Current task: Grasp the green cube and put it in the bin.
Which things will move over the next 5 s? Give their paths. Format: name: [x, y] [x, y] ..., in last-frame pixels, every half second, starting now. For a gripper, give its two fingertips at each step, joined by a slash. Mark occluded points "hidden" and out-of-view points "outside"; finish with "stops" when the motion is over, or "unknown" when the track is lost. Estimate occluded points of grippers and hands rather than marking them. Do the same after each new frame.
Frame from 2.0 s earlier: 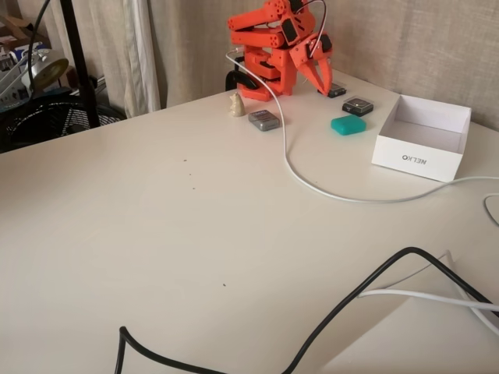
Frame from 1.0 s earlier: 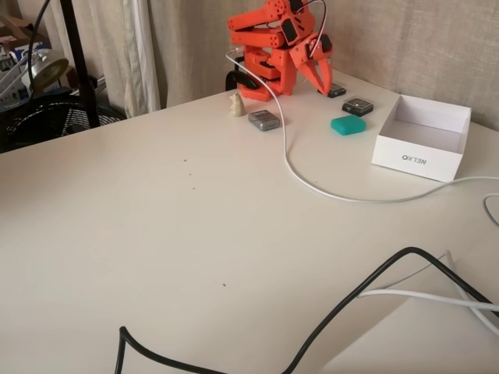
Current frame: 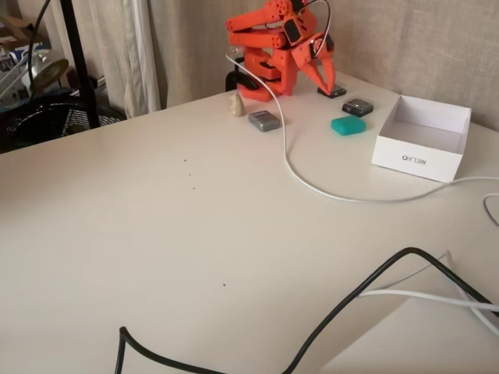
orange robot gripper: [328, 93]/[331, 93] [330, 93]/[332, 92] [363, 41]/[365, 39] [353, 34]/[355, 33] [340, 40]/[346, 39] [332, 60]/[346, 62] [328, 86]/[351, 92] [325, 111]/[357, 122] [325, 117]/[356, 131] [332, 118]/[365, 132] [333, 120]/[361, 135]

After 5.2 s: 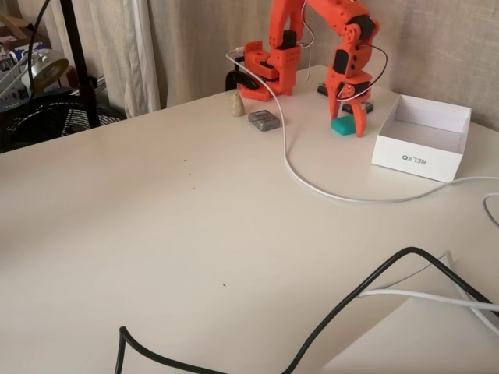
teal green block: [349, 125] [348, 125] [358, 102] [399, 86] [438, 118] [443, 145] [437, 150] stops
orange robot gripper: [334, 121]/[359, 136] [337, 120]/[355, 133] [346, 99]/[367, 107] [384, 88]/[414, 85] [417, 92]/[458, 71] [401, 78]/[435, 56] [360, 59]/[377, 47] [326, 85]/[343, 76] [319, 97]/[329, 92] [318, 97]/[320, 96] [318, 97]/[320, 96]

